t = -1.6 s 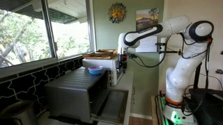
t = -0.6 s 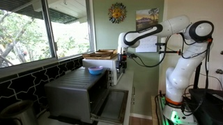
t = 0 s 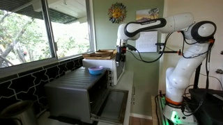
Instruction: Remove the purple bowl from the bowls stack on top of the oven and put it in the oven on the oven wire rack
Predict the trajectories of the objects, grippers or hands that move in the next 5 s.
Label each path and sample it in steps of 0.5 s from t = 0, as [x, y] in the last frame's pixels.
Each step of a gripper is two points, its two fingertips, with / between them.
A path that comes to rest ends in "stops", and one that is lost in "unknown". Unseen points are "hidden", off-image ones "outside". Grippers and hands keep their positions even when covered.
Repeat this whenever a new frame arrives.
purple bowl: [95, 69] [95, 69] [95, 69] [95, 69] [95, 69] [95, 69] [95, 69] [95, 69] [93, 69] [89, 65] [89, 57]
blue bowl: [95, 70] [95, 70] [95, 70] [95, 70] [95, 70] [95, 70] [95, 70] [95, 71] [93, 71] [91, 70] [91, 70]
gripper: [122, 67]/[118, 67] [122, 61]/[118, 61] [120, 60]/[115, 60] [115, 59]/[107, 58] [113, 63]/[103, 63] [108, 66]/[102, 66] [107, 66]/[98, 66] [103, 68]/[100, 68] [102, 66]/[101, 66] [96, 63]/[96, 63] [93, 57]/[93, 57]

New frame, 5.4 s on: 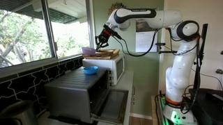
purple bowl: [89, 51] [101, 53] [115, 59] [125, 69] [125, 76] [121, 80] [116, 84] [112, 85] [108, 85] [103, 84] [100, 84]
gripper: [97, 51]/[96, 51] [108, 52]/[107, 52] [119, 56]/[119, 56] [128, 66]/[128, 66] [130, 71]/[130, 71] [128, 75]/[127, 75] [122, 80]/[121, 80] [119, 81]/[119, 81] [115, 81]/[115, 81] [110, 81]/[110, 81] [108, 81]/[107, 81]

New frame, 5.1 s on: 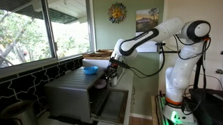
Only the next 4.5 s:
gripper: [107, 82]/[107, 82] [106, 83]/[105, 83] [111, 85]/[105, 83] [113, 82]/[103, 77] [113, 80]/[105, 76] [120, 76]/[114, 73] [128, 68]/[124, 67] [128, 58]/[126, 57] [127, 53]/[125, 52] [126, 53]/[125, 52]

